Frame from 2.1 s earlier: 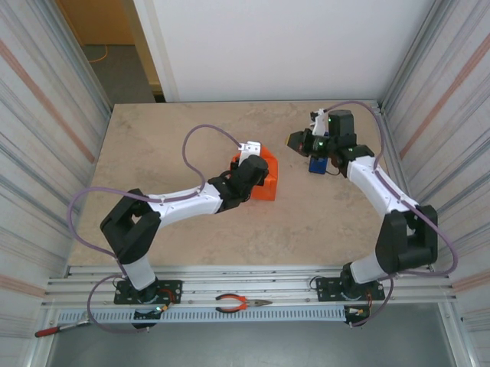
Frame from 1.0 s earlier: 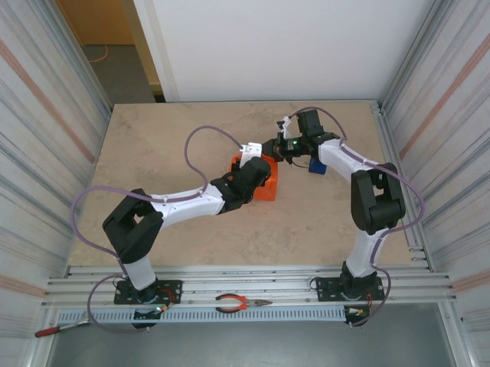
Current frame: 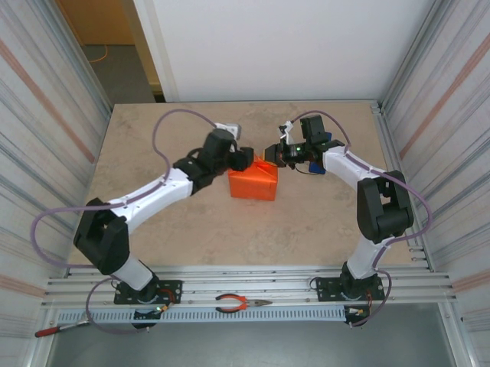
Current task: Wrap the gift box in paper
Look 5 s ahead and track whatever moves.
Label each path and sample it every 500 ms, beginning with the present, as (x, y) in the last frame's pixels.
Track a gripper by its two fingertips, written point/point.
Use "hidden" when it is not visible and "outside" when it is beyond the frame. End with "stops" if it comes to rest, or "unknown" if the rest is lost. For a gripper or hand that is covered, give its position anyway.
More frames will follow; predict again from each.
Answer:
robot's left gripper: (235, 150)/(250, 152) (229, 138)/(240, 138) (240, 141)/(246, 141) (248, 153)/(251, 154) (251, 162)/(252, 162) (255, 169)/(255, 169) (254, 168)/(255, 168) (253, 167)/(253, 167) (245, 160)/(246, 161) (248, 170)/(249, 170) (247, 175)/(248, 175)
robot's right gripper: (260, 159)/(260, 159) (260, 159)/(260, 159) (260, 159)/(260, 159) (260, 159)/(261, 159) (261, 159)/(261, 159) (263, 157)/(263, 157) (260, 154)/(261, 154) (258, 169)/(258, 169) stops

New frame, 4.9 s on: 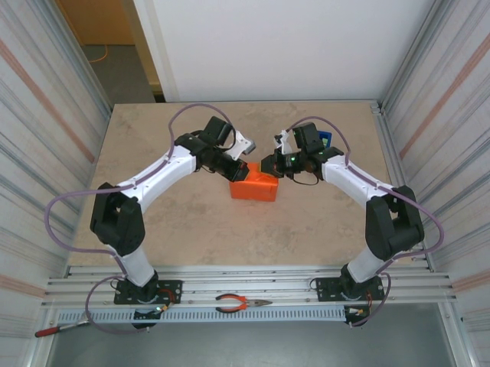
robot's right gripper: (258, 169)/(258, 169) (256, 164)/(257, 164) (256, 173)/(257, 173) (278, 146)/(296, 156) (328, 136)/(351, 150) (340, 143)/(352, 159) (330, 150)/(333, 158) (323, 152)/(325, 158) (322, 152)/(324, 157) (322, 154)/(323, 154) (323, 151)/(323, 152)

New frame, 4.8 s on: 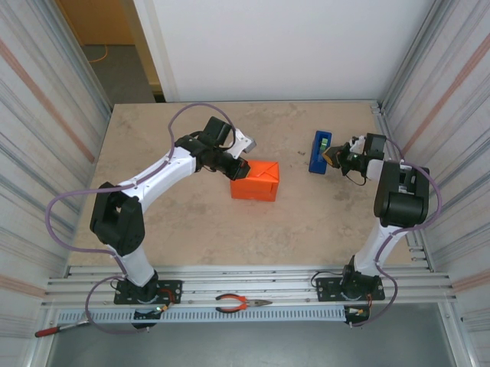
piece of clear tape: (321, 157) (322, 152) (320, 162) (319, 167) (318, 169) (317, 169) (312, 167) (303, 165) (282, 167) (260, 169) (259, 171)
robot's right gripper: (323, 153)/(323, 153) (324, 149)/(324, 149) (321, 160)/(322, 161) (321, 167)/(321, 167) (320, 170)/(320, 170) (318, 169)/(319, 169) (314, 177)/(314, 178) (301, 158)/(302, 158) (268, 158)/(268, 159) (261, 164)/(261, 165) (259, 167)/(259, 167)

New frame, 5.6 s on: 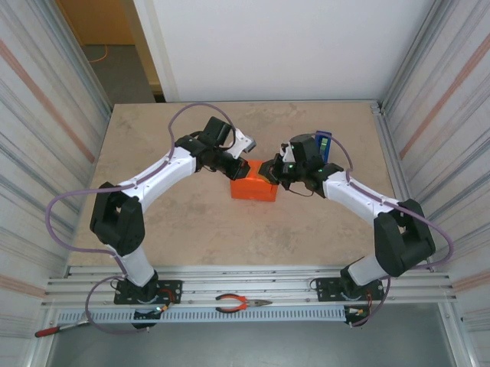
robot's left gripper: (249, 173)/(249, 173) (249, 173)/(249, 173) (247, 168)/(247, 168) (254, 162)/(254, 162) (256, 166)/(256, 166) (252, 164)/(252, 164) (247, 172)/(248, 172) stops

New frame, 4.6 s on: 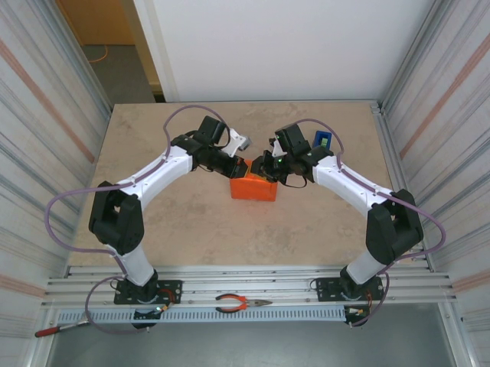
robot's right gripper: (251, 172)/(255, 174) (250, 171)/(256, 174) (250, 171)/(256, 175) (249, 170)/(256, 175) (248, 168)/(257, 175) (254, 163)/(257, 166) (264, 161)/(265, 162) (258, 169)/(259, 169) (252, 162)/(252, 162) (250, 166)/(251, 166) (250, 171)/(250, 171)

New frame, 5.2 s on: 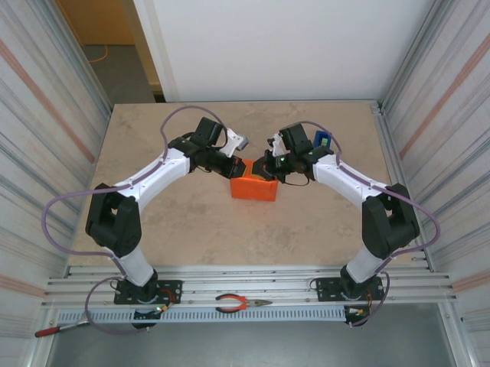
robot's left gripper: (245, 172)/(245, 172) (245, 172)/(245, 172) (245, 172)/(245, 172) (245, 172)/(245, 172) (246, 170)/(246, 170) (245, 171)/(246, 171) (244, 170)/(247, 171) (227, 139)/(239, 141) (198, 170)/(218, 170) (205, 198)/(225, 198) (213, 193)/(233, 194)
robot's right gripper: (250, 173)/(250, 173) (250, 181)/(251, 181) (250, 182)/(251, 182) (251, 183)/(252, 183) (258, 191)/(259, 191) (271, 202)/(271, 202) (278, 183)/(279, 183) (285, 178)/(290, 179) (278, 185)/(298, 189) (270, 196)/(291, 198) (271, 192)/(291, 196)

